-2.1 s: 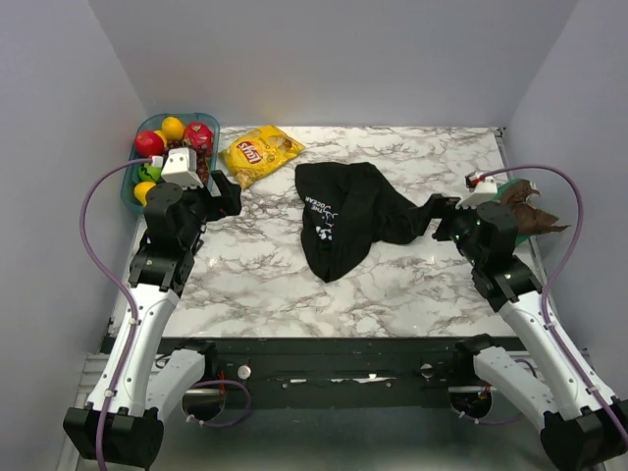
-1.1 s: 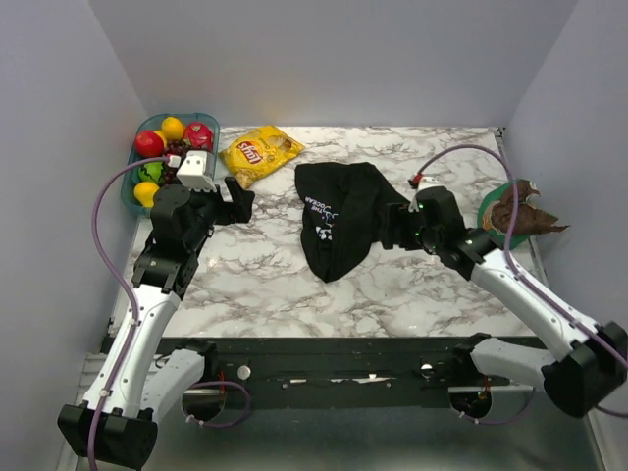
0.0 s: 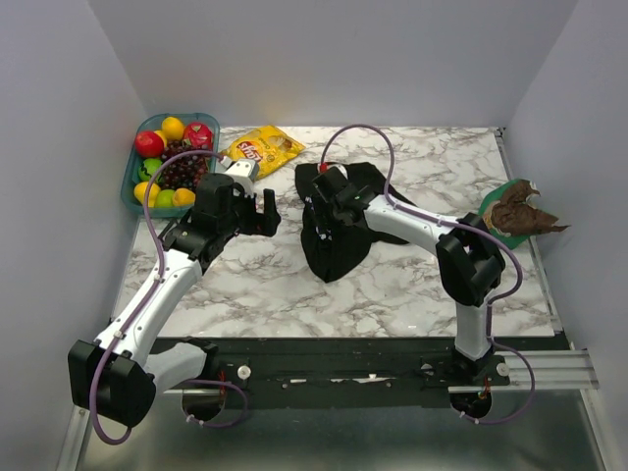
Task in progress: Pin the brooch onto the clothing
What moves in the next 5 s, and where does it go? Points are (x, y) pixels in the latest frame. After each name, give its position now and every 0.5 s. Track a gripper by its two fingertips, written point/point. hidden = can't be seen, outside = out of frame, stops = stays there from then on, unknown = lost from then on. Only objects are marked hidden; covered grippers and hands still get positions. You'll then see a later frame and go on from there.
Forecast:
robot's left gripper: (249, 212)/(280, 218) (250, 214)/(280, 220) (253, 212)/(284, 222) (328, 204)/(348, 229) (382, 195)/(385, 225) (384, 224)/(382, 241) (380, 238)/(380, 238) (367, 210)/(367, 210) (318, 182)/(318, 182) (312, 180)/(312, 180) (312, 180)/(312, 180)
robot's right gripper: (324, 227)/(346, 222) (344, 223)/(344, 223) (396, 208)/(396, 208) (395, 213)/(395, 213) (383, 229)/(383, 229) (380, 233)/(380, 233) (381, 235)/(381, 235) (376, 230)/(395, 216) (330, 239)/(353, 230) (291, 246)/(312, 242) (287, 236)/(310, 234)

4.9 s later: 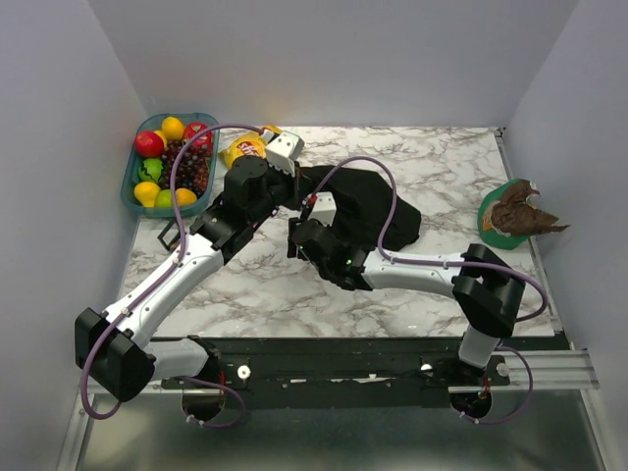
black printed T-shirt: (357, 209) (354, 208) (328, 200) (316, 198) (316, 199) (353, 179) (359, 212) (358, 218) stops
robot's left gripper: (312, 180)/(312, 180) (310, 178)/(310, 178) (251, 151)/(251, 151) (224, 102)/(224, 102) (237, 99)/(237, 99) (276, 43)/(276, 43) (272, 160)/(298, 160) (264, 210)/(292, 212) (267, 244)/(291, 247) (266, 251)/(285, 254) (282, 251)/(282, 251)
robot's right gripper: (289, 237)/(312, 235) (304, 237)/(314, 236) (344, 196)/(344, 196) (394, 139)/(394, 139) (415, 120)/(415, 120) (427, 47)/(427, 47) (401, 183)/(428, 187) (412, 200)/(440, 208) (412, 210)/(440, 218) (412, 210)/(440, 218) (413, 217)/(441, 224)

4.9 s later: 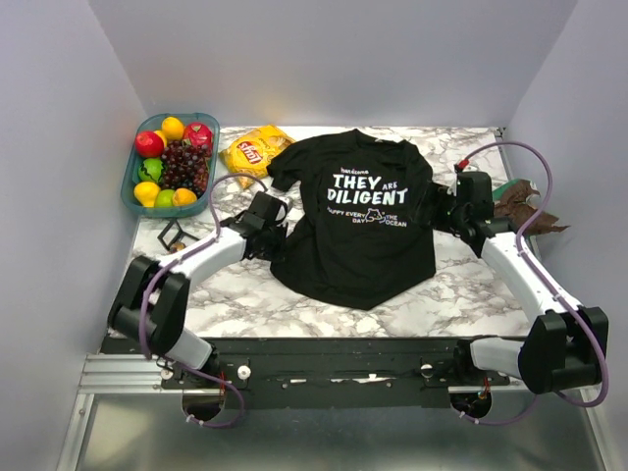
black printed T-shirt: (357, 218) (355, 212) (355, 212) (355, 212) (353, 211) (351, 199) (348, 208) (348, 208) (347, 207) (340, 176) (327, 178)
robot's left gripper: (281, 257)/(281, 257) (272, 226)/(272, 226) (267, 228)/(267, 228) (266, 228)/(266, 228) (260, 225)/(260, 225) (245, 225)/(245, 225) (246, 229)/(246, 229) (246, 229)/(246, 229) (246, 228)/(246, 228) (215, 132)/(215, 132) (146, 79)/(146, 79)
robot's right gripper: (413, 214)/(441, 221) (410, 241)/(437, 249) (401, 259)/(426, 267) (407, 264)/(426, 270) (419, 258)/(419, 258) (402, 171)/(421, 175) (395, 255)/(416, 258) (378, 270)/(396, 273) (384, 268)/(384, 268) (440, 146)/(440, 146) (552, 93)/(552, 93)

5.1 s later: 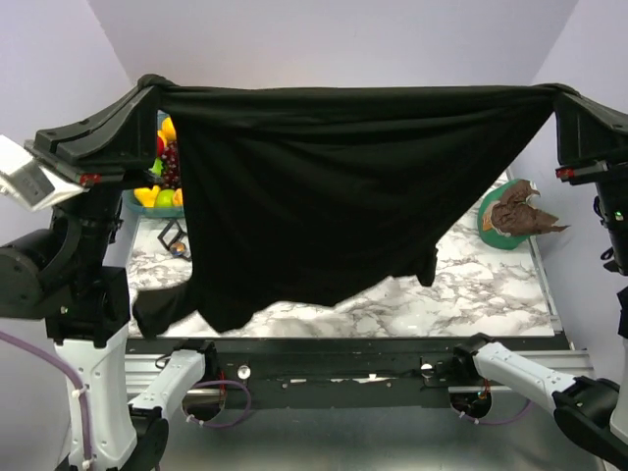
black printed T-shirt: (322, 188) (343, 144) (353, 78) (346, 194) (350, 215) (350, 216) (350, 216) (350, 216) (352, 222) stops
robot's left gripper: (152, 75)/(152, 75) (245, 64)/(245, 64) (232, 29)/(232, 29) (248, 240)/(267, 238) (243, 230)/(268, 228) (240, 194)/(268, 194) (225, 199)/(256, 200) (199, 231)/(232, 232) (181, 240)/(213, 237) (173, 245)/(196, 241) (169, 250)/(188, 248)
robot's right gripper: (558, 85)/(558, 85) (442, 54)/(442, 54) (498, 39)/(498, 39) (446, 232)/(457, 235) (429, 238)/(459, 248) (401, 236)/(430, 240) (378, 259)/(405, 262) (372, 269)/(398, 273) (381, 283)/(406, 288) (392, 253)/(419, 255) (394, 257)/(422, 259)

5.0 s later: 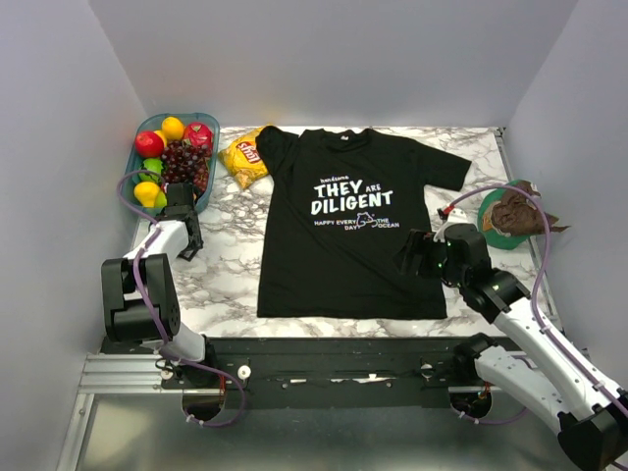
round brooch: hidden hidden hidden hidden hidden hidden hidden hidden (322, 228) (333, 251) (333, 260)
robot's left gripper: (169, 250)/(188, 247) (170, 252)/(187, 249) (171, 250)/(188, 248) (174, 249)/(183, 247) (174, 246)/(177, 246) (172, 245)/(172, 245) (177, 238)/(177, 238) (244, 220)/(244, 220) (317, 228)/(317, 228) (327, 250)/(327, 250) (327, 259)/(327, 259)
robot's right gripper: (394, 257)/(422, 259) (396, 260)/(424, 262) (397, 262)/(425, 264) (397, 264)/(425, 265) (397, 265)/(425, 266) (397, 266)/(425, 267) (397, 266)/(425, 267) (381, 263)/(406, 259) (365, 237)/(382, 224) (347, 245)/(357, 229) (335, 254)/(341, 242)

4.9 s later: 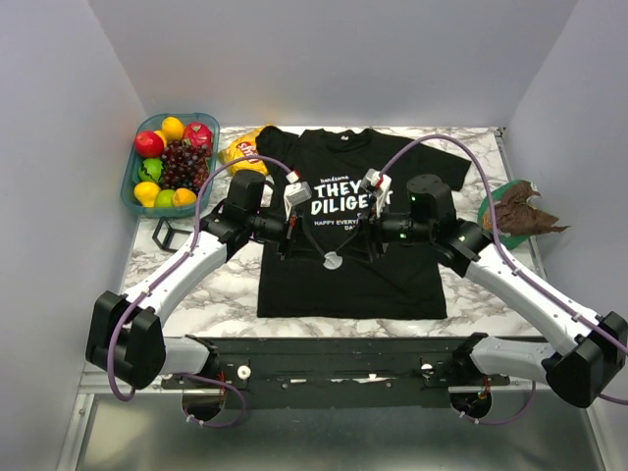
round brooch: (333, 260) (332, 259) (331, 257) (329, 250) stops
robot's right gripper: (337, 252)/(343, 240) (330, 256)/(332, 253) (330, 250)/(330, 250) (328, 238)/(328, 238) (330, 239)/(330, 239) (332, 242)/(333, 241) (329, 260)/(335, 251) (326, 256)/(333, 244) (324, 255)/(328, 247) (323, 252)/(326, 248) (323, 250)/(326, 246)

